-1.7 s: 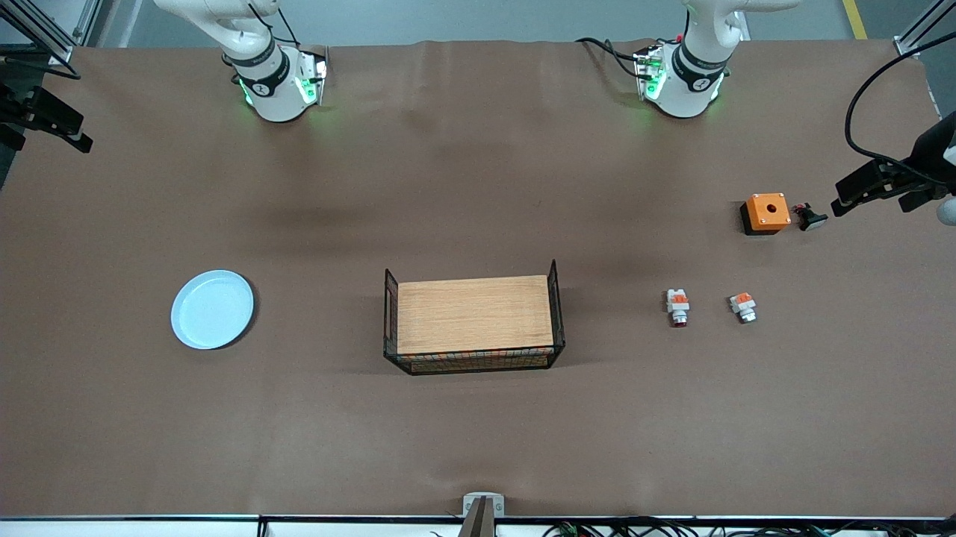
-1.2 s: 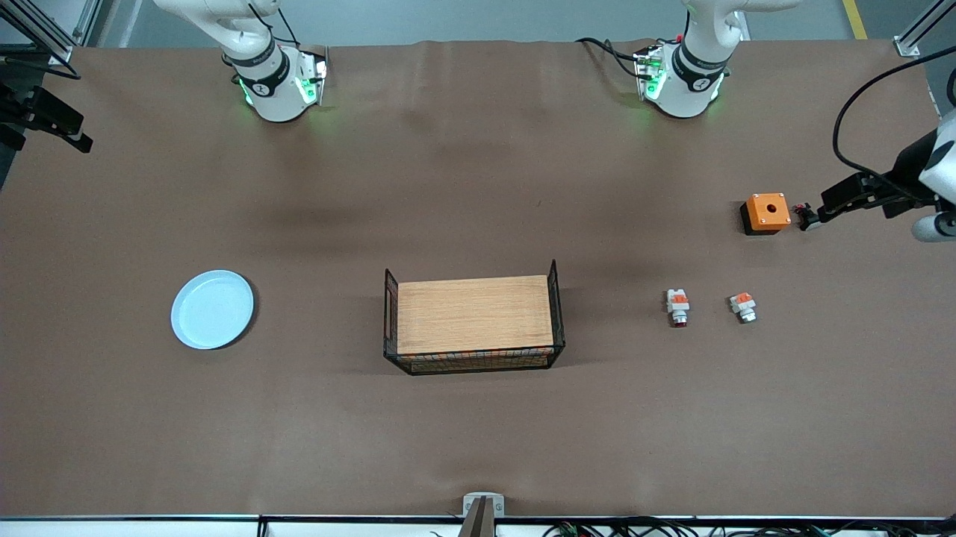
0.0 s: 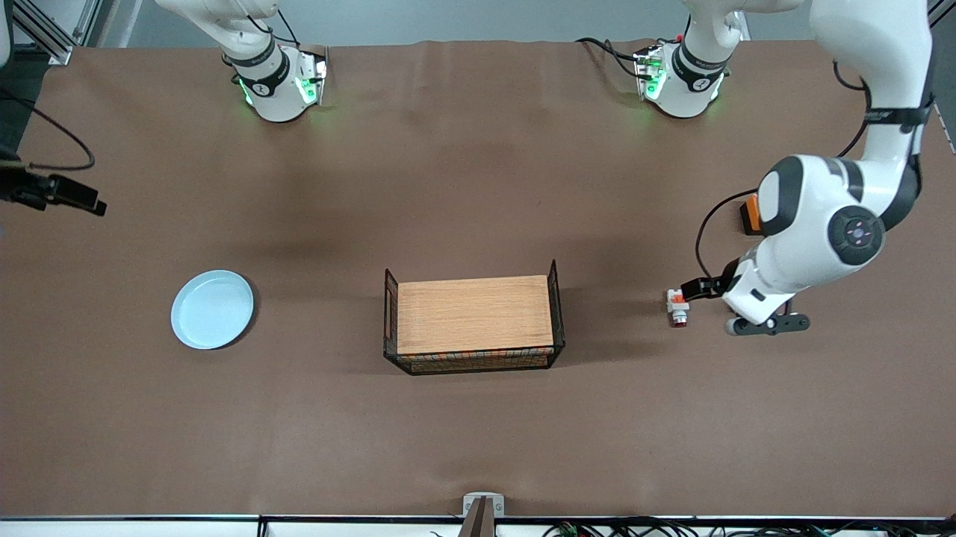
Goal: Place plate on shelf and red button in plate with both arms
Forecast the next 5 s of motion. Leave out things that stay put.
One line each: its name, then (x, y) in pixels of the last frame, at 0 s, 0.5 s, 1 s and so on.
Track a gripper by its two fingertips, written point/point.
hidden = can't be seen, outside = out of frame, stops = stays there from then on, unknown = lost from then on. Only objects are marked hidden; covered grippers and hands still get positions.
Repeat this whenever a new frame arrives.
light blue plate: (212, 309) (212, 309) (212, 309) (212, 309) (212, 309) (212, 309) (212, 309) (213, 309) (209, 312) (198, 305) (213, 277)
red push button: (677, 307) (677, 307) (677, 307) (677, 307) (677, 307) (677, 307) (677, 307) (694, 312) (712, 314) (724, 315) (726, 318)
robot's left gripper: (688, 297)/(731, 294) (670, 312)/(710, 311) (664, 312)/(703, 310) (660, 311)/(698, 310) (661, 312)/(691, 310) (667, 312)/(683, 311) (667, 312)/(683, 311) (682, 319)/(700, 318) (706, 319)/(726, 317) (715, 322)/(733, 318) (716, 326)/(735, 321)
robot's right gripper: (47, 204)/(102, 209) (56, 256)/(105, 260) (87, 279)/(132, 282) (125, 299)/(165, 303) (141, 307)/(179, 312) (145, 306)/(181, 311) (151, 305)/(185, 308) (172, 302)/(183, 303) (174, 304)/(175, 304) (153, 291)/(155, 291) (175, 241)/(176, 242)

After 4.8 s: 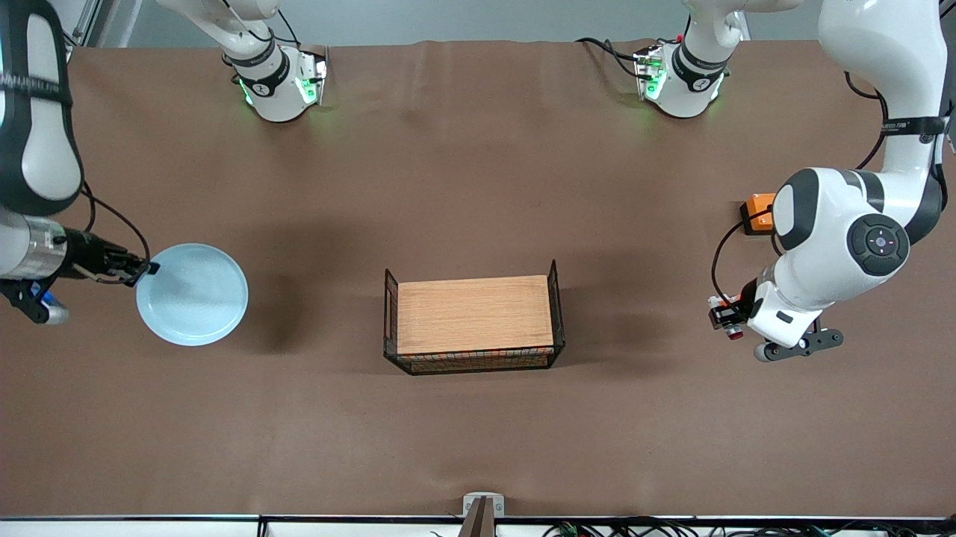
light blue plate: (191, 294) (237, 259) (329, 243) (374, 259) (418, 275) (462, 291) (465, 300) stops
red push button: (726, 318) (726, 319) (723, 319) (708, 308) (693, 296) (677, 285) (648, 280) (622, 283) (600, 289) (575, 293) (545, 299)
robot's left gripper: (715, 324)/(735, 320) (716, 326)/(735, 321) (714, 329)/(731, 321) (714, 313)/(729, 301) (712, 306)/(724, 289) (675, 301)/(683, 280) (645, 294)/(652, 273) (624, 299)/(630, 278) (602, 307)/(606, 286) (576, 307)/(579, 286) (543, 312)/(546, 291)
robot's right gripper: (154, 267)/(155, 268) (207, 214)/(208, 216) (316, 188)/(317, 190) (414, 198)/(414, 200) (454, 221)/(454, 223) (468, 243)/(468, 245) (472, 257)/(471, 258) (477, 258)/(476, 267) (480, 250)/(476, 281) (464, 232)/(466, 275) (413, 221)/(430, 266)

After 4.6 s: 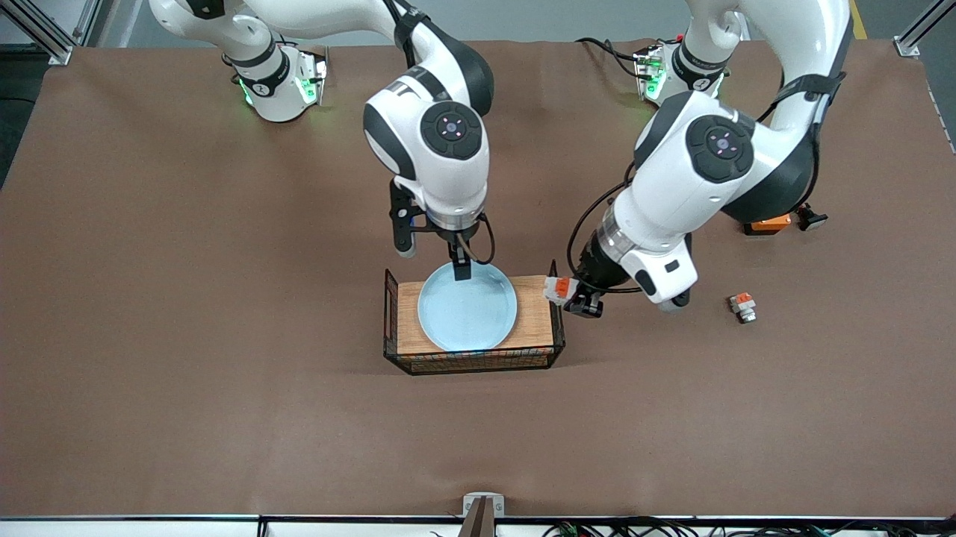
red push button: (569, 294) (538, 301) (506, 307) (476, 306) (471, 308) stops
robot's left gripper: (569, 308)/(572, 287) (536, 313)/(539, 292) (502, 320)/(503, 299) (473, 320)/(474, 301) (468, 322)/(470, 303) (467, 321)/(469, 302) (467, 334)/(471, 293) (507, 351)/(507, 304) (584, 334)/(603, 290) (630, 320)/(664, 285) (683, 295)/(730, 273)
robot's right gripper: (455, 227)/(461, 271) (392, 220)/(414, 265) (258, 223)/(303, 256) (148, 235)/(202, 254) (75, 231)/(132, 242) (72, 221)/(129, 230) (63, 213)/(120, 220) (55, 214)/(113, 222) (47, 210)/(105, 218) (37, 183)/(97, 192) (35, 175)/(95, 184)

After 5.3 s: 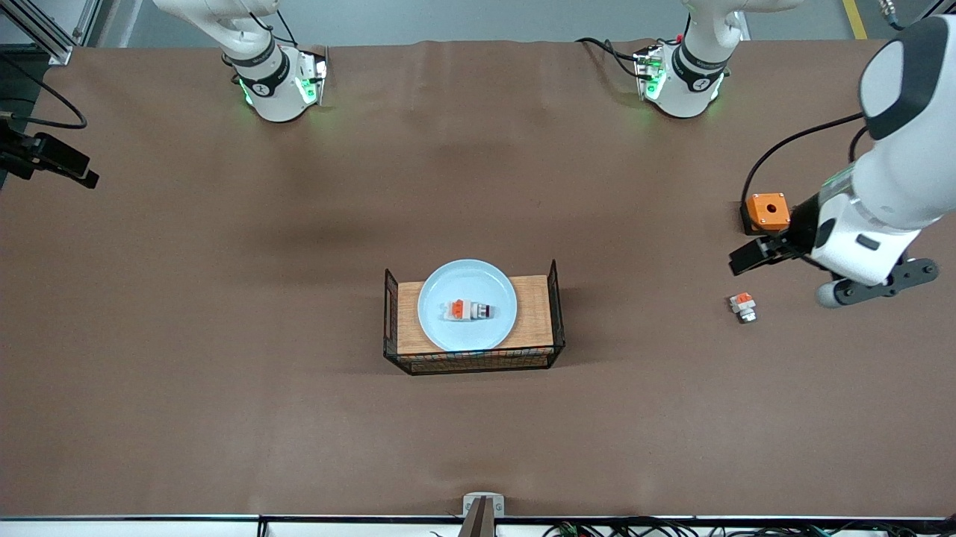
robot's left gripper: (733, 270)/(786, 255) (782, 241)/(835, 232) (793, 245)/(848, 236) (803, 232)/(859, 223) (813, 229)/(869, 221) (808, 229)/(864, 222) stops
robot's right gripper: (34, 174)/(94, 182) (29, 174)/(90, 180) (24, 164)/(86, 169) (31, 166)/(92, 171) (31, 166)/(92, 169) (25, 164)/(86, 167) (26, 162)/(87, 165) (27, 156)/(88, 158) stops

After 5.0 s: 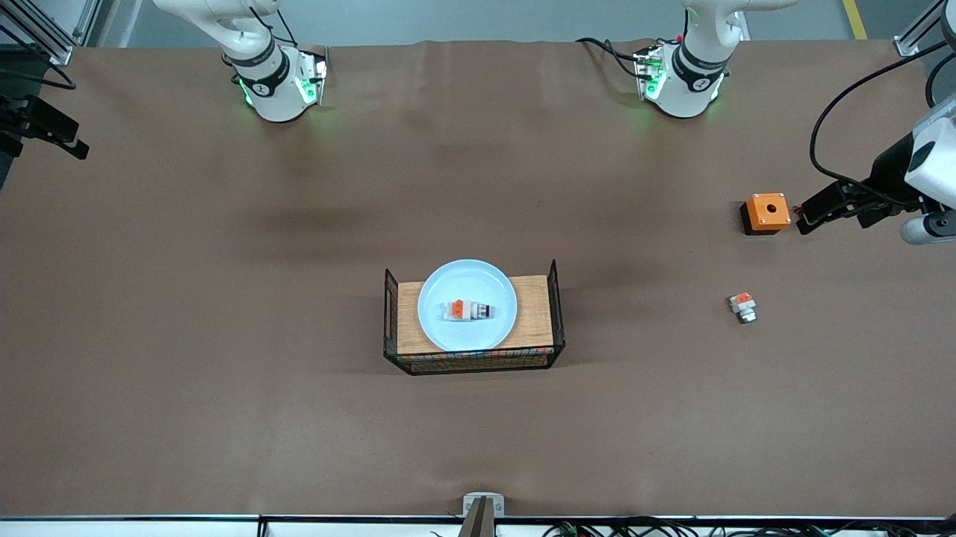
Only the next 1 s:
robot's left gripper: (802, 230)/(858, 224) (812, 219)/(869, 213) (820, 205)/(879, 199)

